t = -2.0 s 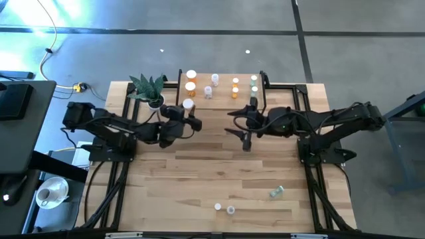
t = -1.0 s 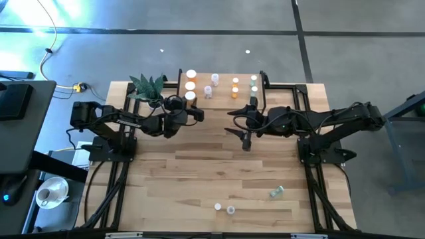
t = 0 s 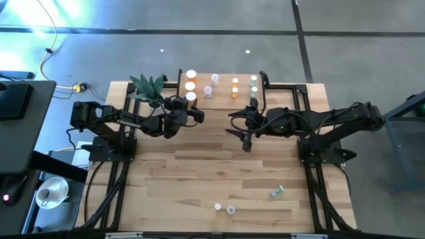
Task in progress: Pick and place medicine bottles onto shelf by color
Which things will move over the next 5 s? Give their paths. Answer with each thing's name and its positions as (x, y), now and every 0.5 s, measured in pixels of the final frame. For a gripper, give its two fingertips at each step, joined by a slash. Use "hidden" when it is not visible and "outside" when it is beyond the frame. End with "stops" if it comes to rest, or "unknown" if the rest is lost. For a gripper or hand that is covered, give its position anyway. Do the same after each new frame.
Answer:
robot's left gripper: (189, 96)/(196, 99) (187, 95)/(195, 98) (187, 95)/(195, 97) (185, 94)/(195, 97) (187, 94)/(197, 98) (184, 93)/(195, 96) (183, 92)/(194, 95) (180, 90)/(191, 96) (191, 121)/(197, 131) (186, 134)/(191, 143) (189, 141)/(191, 152)
robot's right gripper: (225, 129)/(228, 115) (226, 129)/(228, 116) (226, 130)/(228, 116) (226, 131)/(228, 117) (226, 131)/(229, 117) (226, 131)/(229, 118) (226, 131)/(229, 118) (226, 133)/(228, 120) (226, 139)/(227, 126) (210, 135)/(212, 122) (197, 121)/(201, 110)

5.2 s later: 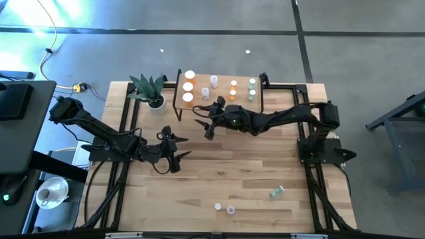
robot's right gripper: (195, 119)/(199, 109) (190, 114)/(194, 103) (191, 112)/(195, 102) (190, 111)/(195, 101) (189, 111)/(193, 101) (188, 111)/(192, 100) (191, 112)/(194, 102) (207, 122)/(209, 111) (228, 155)/(227, 144) (234, 185)/(231, 172) (233, 211)/(229, 198)

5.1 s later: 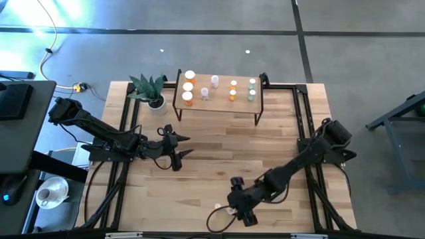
pale purple bottle: (230, 210) (230, 210) (230, 210) (228, 198) (221, 167) (215, 140) (212, 125) (209, 111) (206, 99) stops
robot's right gripper: (233, 214)/(229, 201) (230, 218)/(227, 205) (230, 216)/(227, 204) (230, 213)/(229, 207) (229, 198)/(228, 191) (212, 134)/(213, 127) (211, 93)/(214, 87) (211, 91)/(213, 86) (204, 104)/(207, 99) stops

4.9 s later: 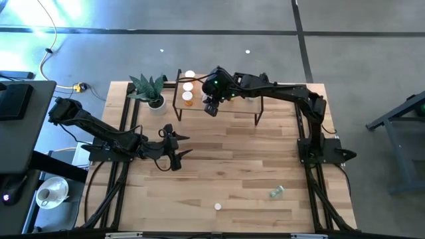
robot's right gripper: (204, 102)/(206, 97) (203, 101)/(205, 96) (202, 101)/(206, 93) (201, 99)/(204, 91) (195, 65)/(200, 56) (198, 78)/(203, 70) (197, 90)/(200, 82) (200, 90)/(203, 82) (203, 90)/(207, 82) (208, 79)/(213, 71) (220, 72)/(227, 65)

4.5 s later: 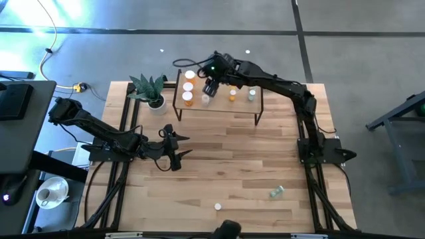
robot's right gripper: (208, 79)/(213, 71) (220, 72)/(227, 65) (222, 80)/(228, 73) (219, 81)/(225, 74) (214, 81)/(220, 75) (214, 80)/(219, 73) (217, 87)/(222, 79) (223, 118)/(224, 110) (228, 148)/(228, 139) (227, 178)/(225, 169) (221, 202)/(217, 191)

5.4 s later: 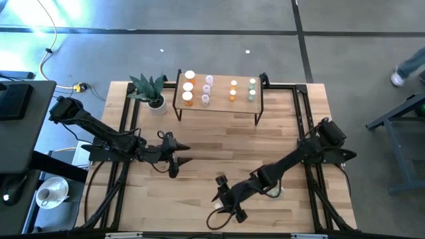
small white-capped bottle: (218, 206) (218, 206) (218, 206) (218, 206) (218, 198) (224, 161) (233, 121) (243, 92) (233, 100) stops
robot's right gripper: (217, 212)/(212, 202) (216, 213)/(212, 203) (217, 214)/(213, 204) (217, 211)/(215, 206) (217, 210)/(214, 205) (216, 169)/(215, 163) (237, 104)/(240, 99) (238, 93)/(241, 89) (229, 102)/(232, 98) stops

